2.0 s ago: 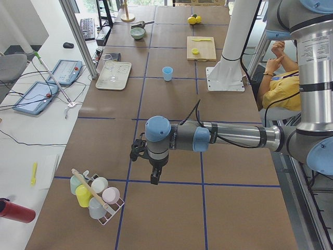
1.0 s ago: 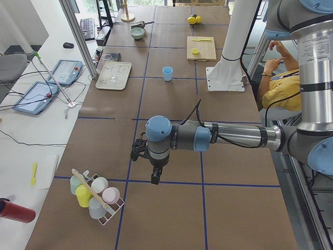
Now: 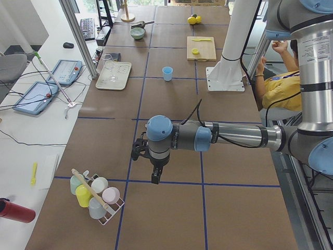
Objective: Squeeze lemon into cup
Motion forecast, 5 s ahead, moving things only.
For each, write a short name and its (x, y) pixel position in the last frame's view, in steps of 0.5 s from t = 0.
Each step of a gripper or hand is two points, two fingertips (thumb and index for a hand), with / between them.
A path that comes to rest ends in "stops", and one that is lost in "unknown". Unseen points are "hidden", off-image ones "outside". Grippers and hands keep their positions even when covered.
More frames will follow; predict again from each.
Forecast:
hand on the right: (278, 43)/(273, 44) (268, 59)/(265, 62) (264, 66)/(261, 69) (263, 65)/(260, 66) (263, 64)/(260, 63) (262, 63)/(260, 62) (263, 63)/(260, 62) (265, 63)/(262, 63) (266, 63)/(264, 64) (266, 68)/(262, 71) (265, 71)/(261, 74)
robot's right gripper: (169, 4)/outside (167, 13)/(165, 9) (171, 30)/(169, 26) (181, 45)/(180, 40) (189, 52)/(187, 46) (195, 55)/(193, 49) (197, 55)/(195, 49) (197, 55)/(195, 50) (197, 55)/(195, 50) (196, 55)/(195, 51) (196, 51)/(195, 50)

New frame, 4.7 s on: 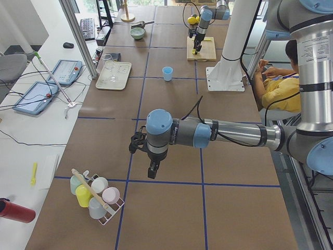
yellow lemon slice: (195, 51) (194, 48) (188, 49) (179, 54) (169, 58) (164, 61) (164, 61) hidden hidden hidden hidden
hand on the left: (266, 68)/(268, 61) (266, 68)/(268, 63) (266, 69)/(268, 64) (266, 70)/(266, 65) (265, 71)/(265, 67) (265, 71)/(264, 67) (265, 71)/(264, 67) (265, 72)/(263, 68) (264, 72)/(262, 68) stops
robot's left gripper: (153, 176)/(160, 158) (153, 176)/(160, 158) (153, 176)/(160, 158) (153, 176)/(160, 159) (154, 177)/(160, 160) (154, 178)/(160, 160) (155, 178)/(161, 161) (155, 179)/(161, 161) (152, 175)/(158, 158) (142, 167)/(150, 151) (127, 146)/(140, 134)
robot's right gripper: (196, 54)/(195, 50) (196, 49)/(195, 48) (194, 47)/(194, 46) (184, 50)/(184, 49) (168, 57)/(168, 56) (164, 62)/(165, 60) (165, 64)/(166, 58) (167, 60)/(168, 53) (164, 48)/(163, 41) (156, 28)/(154, 22) (163, 14)/(161, 9)

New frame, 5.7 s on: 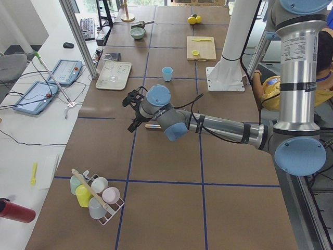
steel muddler with black tip: (161, 127) (161, 127) (161, 127) (161, 127) (161, 127) (161, 127) (161, 127) (160, 123) (158, 112) (156, 100) (157, 81)
robot's left gripper: (131, 130)/(142, 117) (139, 131)/(146, 119) (146, 131)/(149, 120) (148, 131)/(150, 123) (149, 131)/(151, 123) (150, 131)/(152, 124) (150, 130)/(152, 124) (151, 128)/(152, 125) (149, 117)/(151, 114) (144, 88)/(147, 86) (142, 67)/(146, 65)

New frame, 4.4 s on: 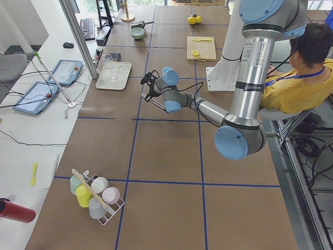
steel muddler with black tip: (156, 104) (157, 84) (158, 65) (160, 55) (161, 56) (163, 57) (163, 54) (162, 52) (160, 52) (157, 55) (158, 66)
robot's left gripper: (145, 94)/(147, 91) (142, 70)/(146, 68) (147, 54)/(151, 52) (156, 43)/(160, 42) (159, 45)/(162, 44) (158, 50)/(161, 48) (158, 56)/(162, 55) (158, 49)/(162, 47) (155, 41)/(158, 40) (151, 48)/(154, 46) (149, 63)/(151, 62)

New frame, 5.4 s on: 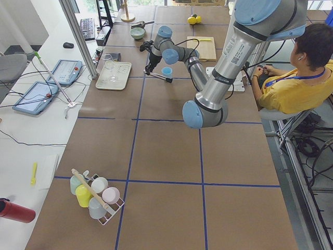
steel muddler with black tip: (158, 76) (159, 93) (159, 110) (159, 127) (159, 130) hidden hidden hidden (159, 130) stops
robot's left gripper: (148, 77)/(150, 75) (150, 96)/(150, 93) (150, 117)/(151, 114) (148, 129)/(149, 126) (147, 131)/(150, 125) (136, 135)/(143, 125) (124, 157)/(135, 145) (145, 184)/(153, 166) (152, 186)/(159, 167) stops

